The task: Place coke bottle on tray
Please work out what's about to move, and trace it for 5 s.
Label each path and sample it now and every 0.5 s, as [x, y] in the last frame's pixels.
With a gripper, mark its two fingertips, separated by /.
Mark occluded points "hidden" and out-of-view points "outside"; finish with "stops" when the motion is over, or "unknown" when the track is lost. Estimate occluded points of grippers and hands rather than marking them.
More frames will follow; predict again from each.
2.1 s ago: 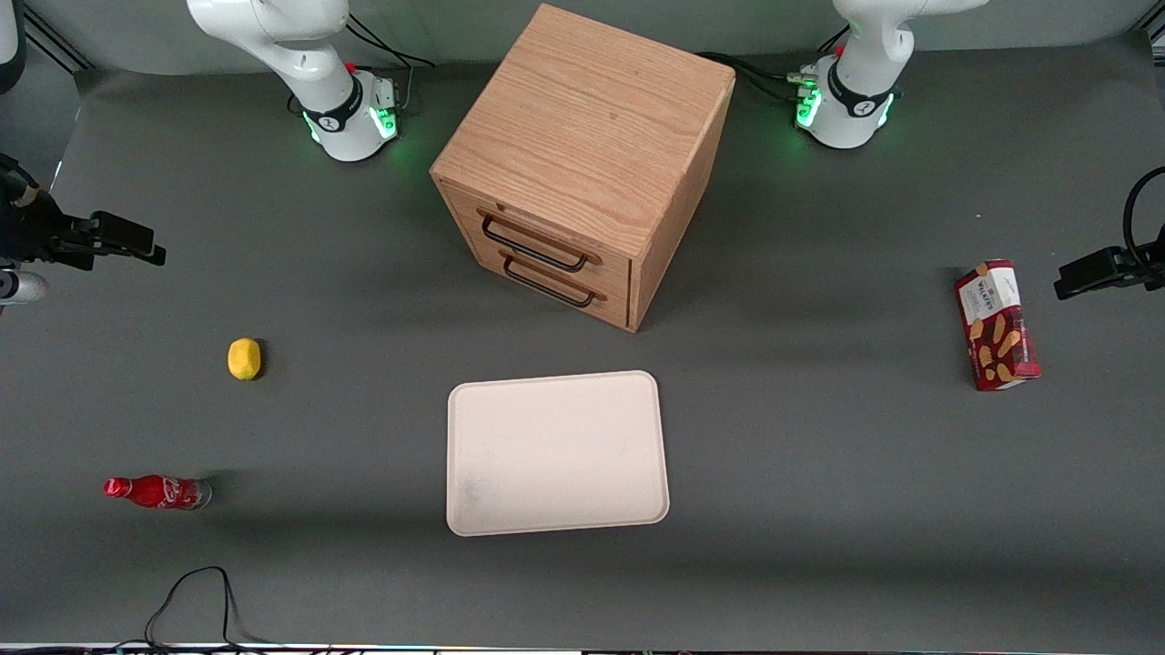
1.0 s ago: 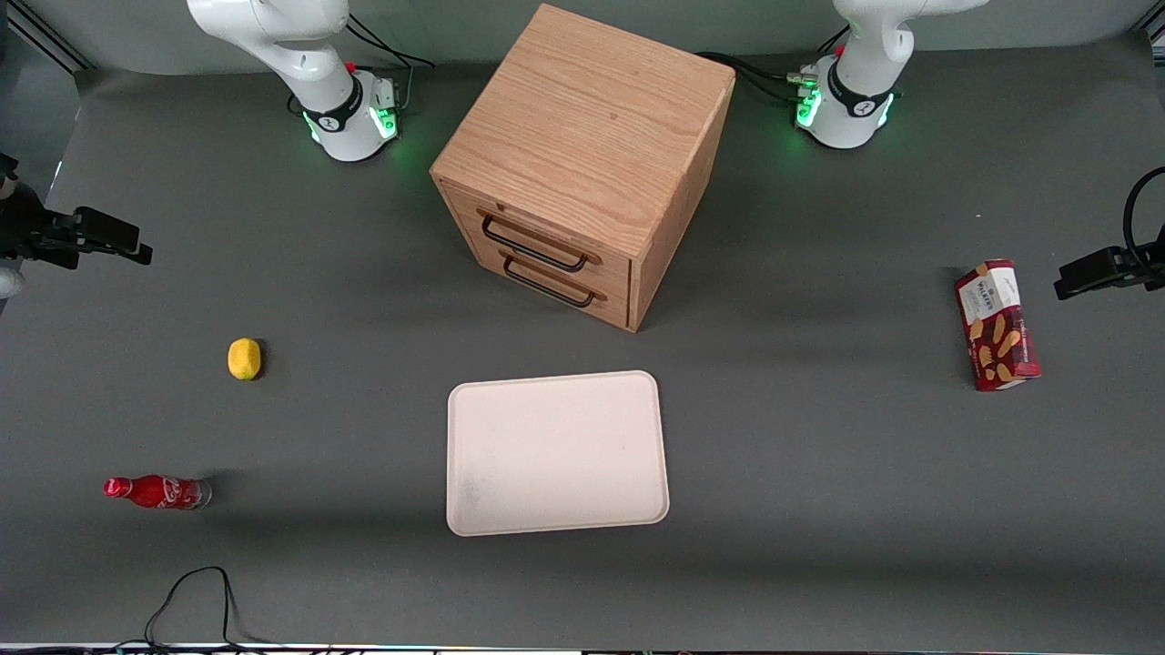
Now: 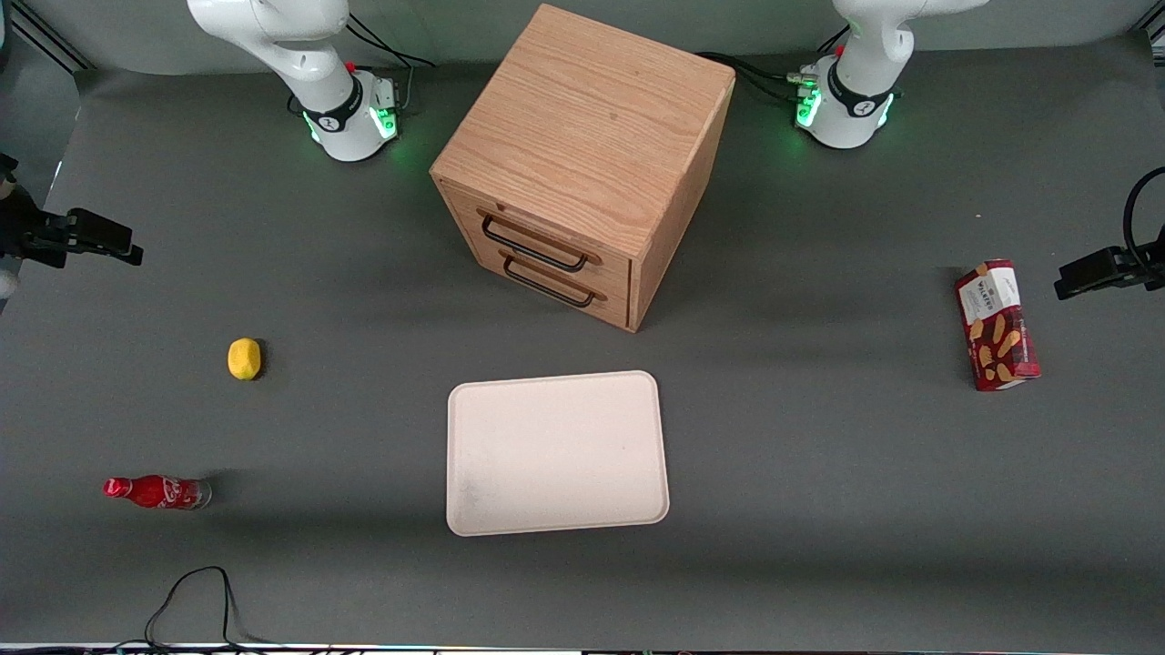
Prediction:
red coke bottle: [160, 491] [160, 491] [160, 491] [160, 491] [160, 491] [160, 491] [161, 488] [163, 485] [161, 476] [132, 409] [103, 341]
gripper: [69, 261]/[138, 258] outside/[73, 291] outside/[46, 383] [43, 458]/[105, 455] [96, 483]/[153, 477] [90, 494]/[149, 481] [110, 492]/[148, 484] [124, 490]/[143, 486] [120, 480]/[139, 476] [42, 440]/[65, 436] [33, 341]/[58, 338]

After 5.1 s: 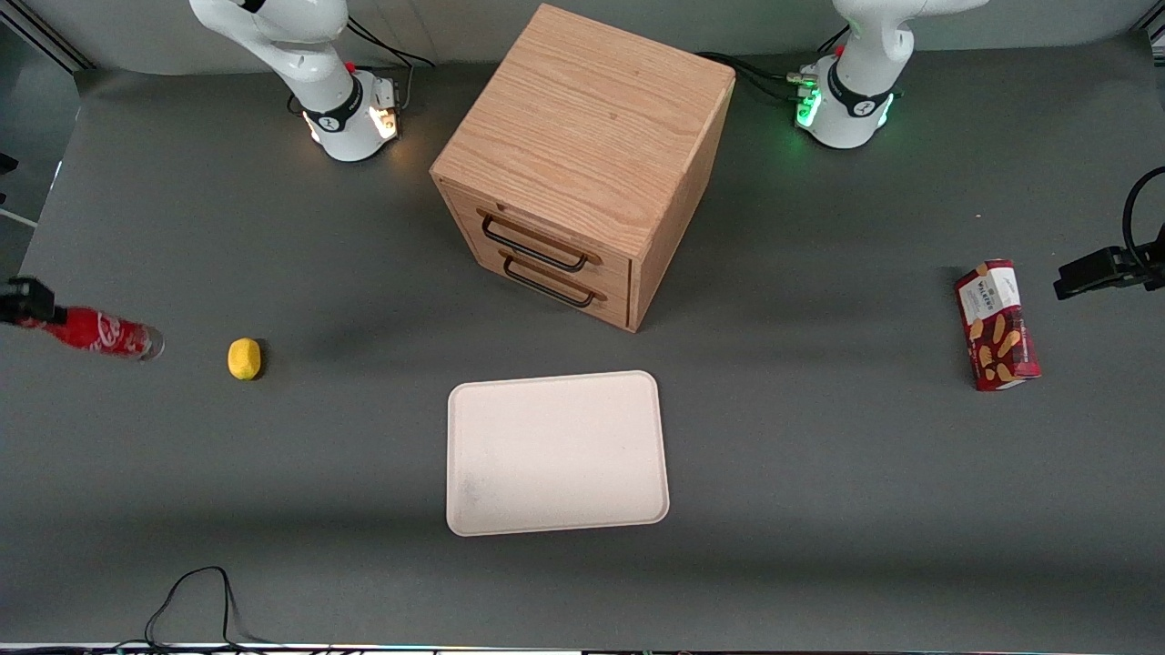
red coke bottle: [98, 331] [150, 303] [247, 347] [332, 406] [401, 456] [439, 480] [454, 489] [460, 489] stops
gripper: [38, 323]/[63, 320] [94, 278]/[119, 277] [206, 339]/[229, 339] [290, 401]/[312, 400] [371, 450]/[391, 449] [408, 472]/[427, 471] [425, 480]/[444, 479] [432, 478]/[451, 478] [434, 478]/[453, 478] [411, 480]/[461, 483] [407, 480]/[464, 483]

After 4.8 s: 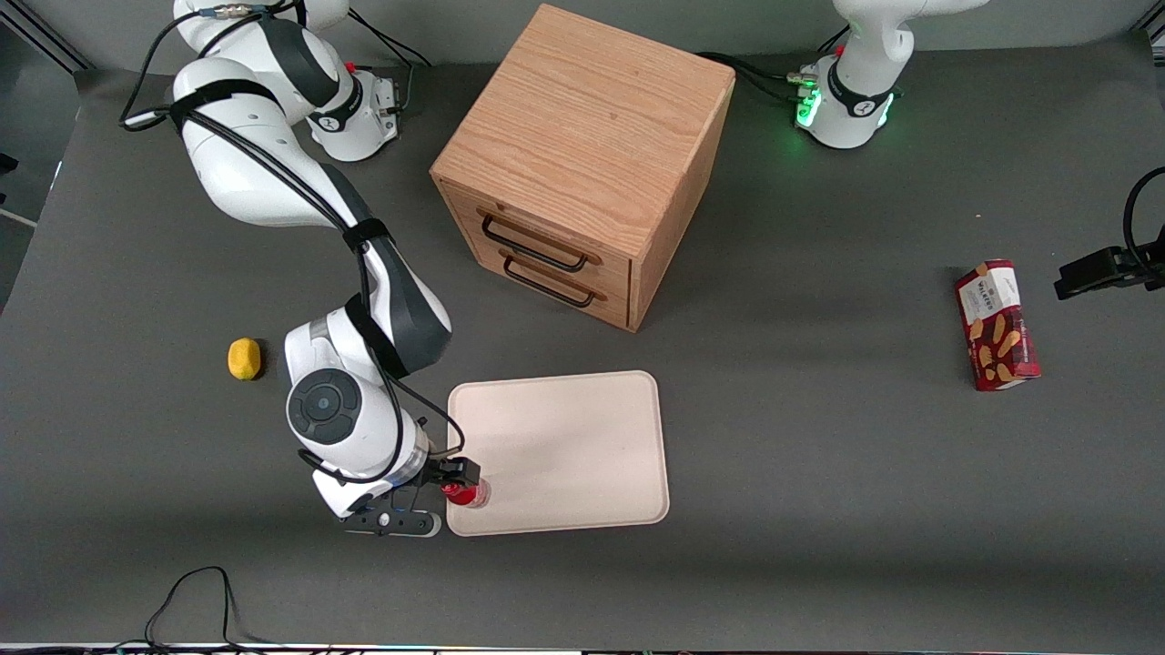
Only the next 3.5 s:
gripper: [408, 479]/[464, 483] [403, 472]/[460, 478] [358, 403]/[419, 414] [211, 319]/[273, 320] [122, 246]/[187, 246] [118, 239]/[185, 239] [114, 231]/[181, 231] [114, 231]/[180, 229]

